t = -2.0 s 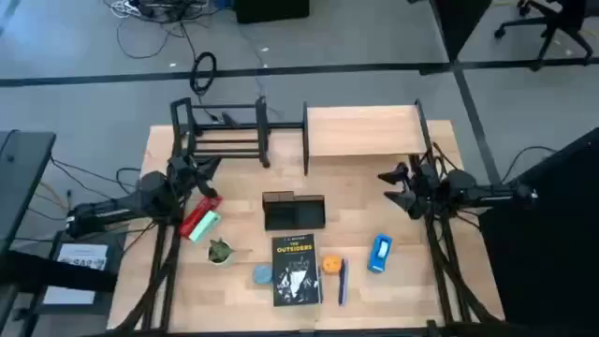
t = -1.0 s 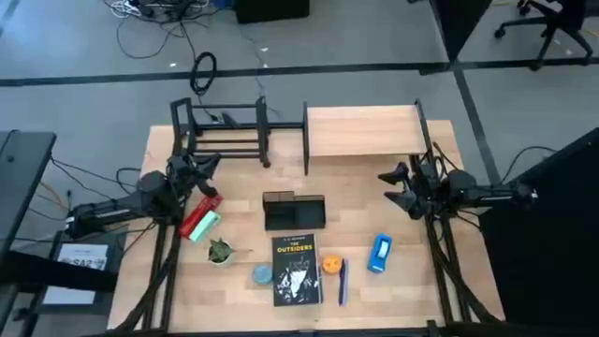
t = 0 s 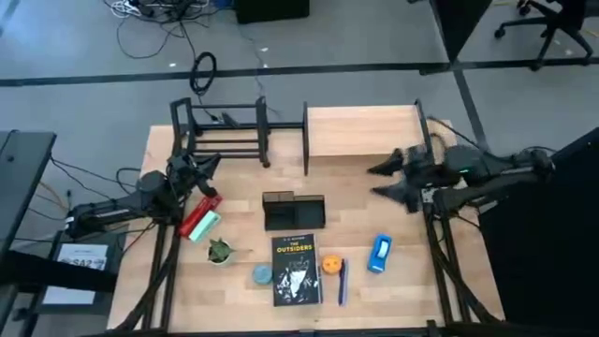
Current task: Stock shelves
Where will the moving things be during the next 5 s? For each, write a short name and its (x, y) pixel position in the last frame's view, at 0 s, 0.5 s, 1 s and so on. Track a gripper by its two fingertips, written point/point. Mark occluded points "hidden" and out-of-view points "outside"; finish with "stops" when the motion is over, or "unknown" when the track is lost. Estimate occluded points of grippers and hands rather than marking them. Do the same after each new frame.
blue tape dispenser: (379, 253) (379, 253) (379, 253) (379, 253) (379, 253) (379, 253) (379, 253) (380, 251) (376, 237) (354, 177) (327, 131)
right gripper: (366, 170)/(370, 190) (356, 216)/(361, 236) (346, 262)/(353, 281) (360, 306)/(349, 318) (390, 277)/(368, 278) (391, 260)/(366, 256) (391, 256)/(366, 253) (390, 255)/(369, 252) (384, 242)/(367, 239) (362, 180)/(346, 182) (335, 132)/(319, 137)

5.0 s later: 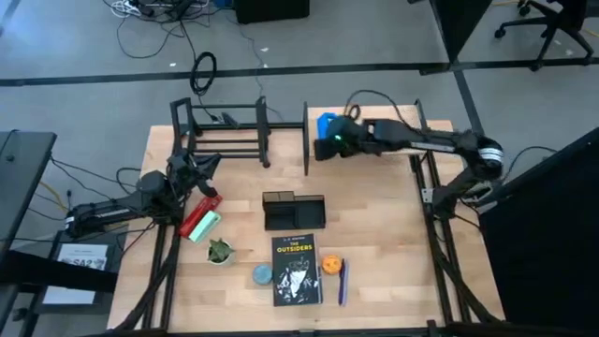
blue tape dispenser: (327, 131) (318, 132) (315, 133) stops
right gripper: (335, 132)/(319, 137) (326, 134)/(310, 137) (326, 144)/(311, 151) (329, 169)/(321, 186) (331, 197)/(328, 222) (329, 231)/(331, 258) (328, 251)/(333, 279) (329, 256)/(332, 274) (329, 246)/(331, 263) (384, 161)/(377, 175) (411, 116)/(400, 128)

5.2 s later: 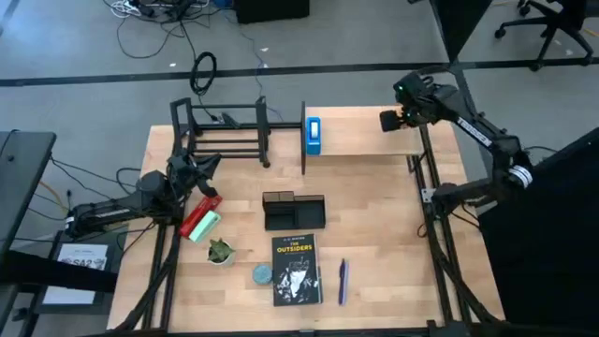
black mesh desk organizer: (294, 212) (294, 212) (294, 212) (294, 212) (294, 212) (294, 212) (295, 212) (307, 227) (328, 191) (351, 142) (358, 121)
black Outsiders book: (296, 271) (296, 271) (296, 271) (296, 271) (296, 271) (296, 271) (296, 271) (302, 286) (306, 290) stops
right gripper: (414, 110)/(402, 123) (413, 113)/(399, 126) (413, 114)/(397, 128) (417, 111)/(396, 128) (402, 123)/(386, 142) (340, 180)/(340, 202) (322, 204)/(323, 213) (331, 209)/(333, 215) (355, 177)/(356, 183) (382, 136)/(382, 142) (391, 118)/(390, 123)

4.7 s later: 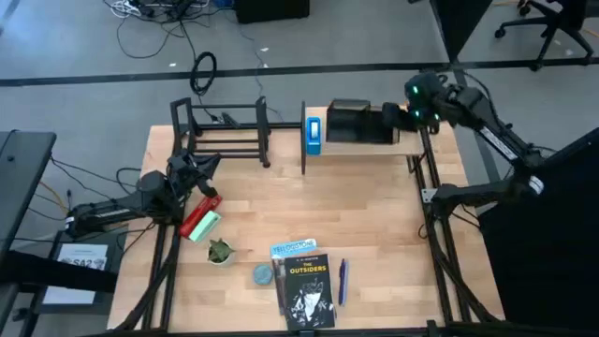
right gripper: (393, 120)/(392, 125) (389, 116)/(388, 122) (387, 115)/(386, 120) (389, 111)/(384, 123) (394, 99)/(387, 112) (375, 134)/(368, 153) (330, 194)/(327, 215) (302, 238)/(305, 260) (260, 249)/(266, 274) (258, 257)/(264, 283) (258, 265)/(263, 286)

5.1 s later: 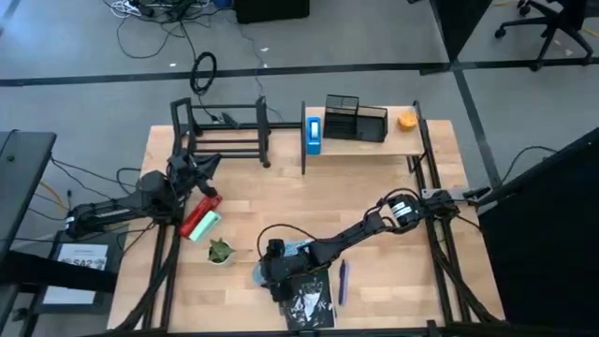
small light blue jar: (262, 274) (264, 262) (320, 216) (320, 183) hidden hidden (319, 170) (318, 168) stops
right gripper: (259, 266)/(263, 286) (261, 254)/(263, 273) (322, 208)/(315, 225) (326, 177)/(314, 189) (325, 164)/(311, 176) (328, 165)/(309, 181) (326, 174)/(309, 194) (318, 184)/(307, 200) (301, 201)/(297, 214) (255, 236)/(257, 252) (235, 237)/(234, 264)

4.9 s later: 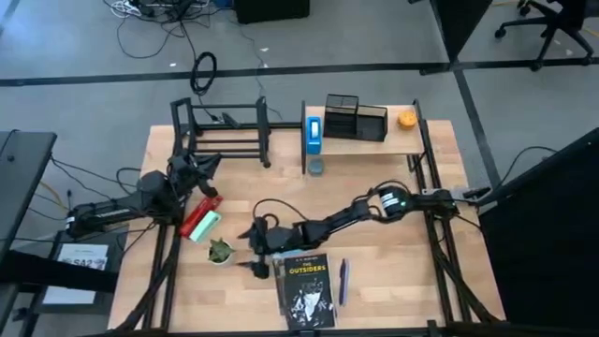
left gripper: (221, 154)/(216, 196) (221, 154)/(216, 196) (221, 154)/(216, 196) (224, 160)/(206, 195) (226, 167)/(204, 200) (224, 170)/(197, 201) (221, 174)/(191, 202) (210, 192)/(184, 212) (213, 229)/(186, 242) (225, 242)/(198, 257) (226, 242)/(201, 258)
right gripper: (237, 237)/(237, 264) (226, 239)/(225, 264) (225, 237)/(225, 262) (223, 237)/(223, 263) (221, 232)/(222, 258) (222, 236)/(223, 257) stops

